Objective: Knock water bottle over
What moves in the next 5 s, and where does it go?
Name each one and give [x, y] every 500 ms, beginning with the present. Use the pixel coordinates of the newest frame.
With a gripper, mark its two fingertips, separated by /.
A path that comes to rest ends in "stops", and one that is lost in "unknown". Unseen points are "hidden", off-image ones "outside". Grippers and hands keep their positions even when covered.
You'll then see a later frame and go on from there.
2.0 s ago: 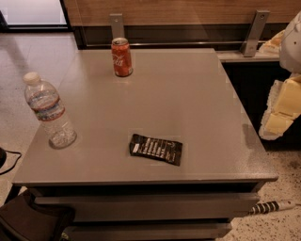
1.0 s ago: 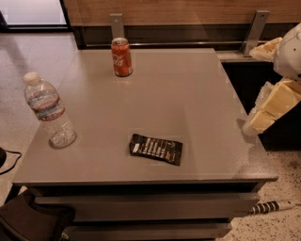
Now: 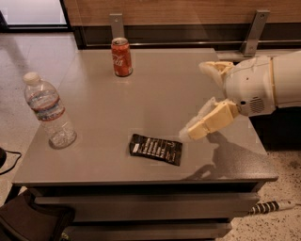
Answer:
clear plastic water bottle: [50, 112] [50, 112] [50, 112] [50, 112] [50, 112] [50, 112] [50, 112] [50, 112] [49, 112] [47, 113] [43, 115]
white robot gripper with yellow fingers: [183, 137]/[201, 66] [164, 139]/[185, 71] [151, 139]/[175, 73] [122, 140]/[149, 75] [95, 140]/[123, 76] [77, 141]/[105, 76] [57, 141]/[89, 74] [45, 142]/[76, 75] [38, 134]/[64, 83] [34, 124]/[51, 91] [32, 119]/[44, 96]

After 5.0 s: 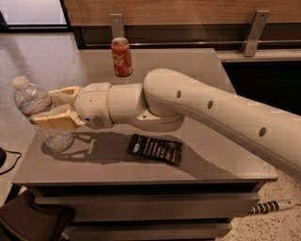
clear plastic water bottle: [43, 115] [42, 116] [48, 113] [59, 106] [64, 104] [67, 103] [69, 104] [70, 112] [68, 121] [67, 129] [66, 131]
white robot gripper with yellow fingers: [32, 119]/[44, 96] [32, 120]/[43, 97] [38, 118]/[48, 95] [48, 111]/[57, 88] [53, 109]/[60, 87] [55, 110]/[62, 89] [57, 112]/[63, 90] [59, 119]/[64, 99] [58, 130]/[62, 111] [57, 139]/[61, 120] [56, 144]/[60, 124]

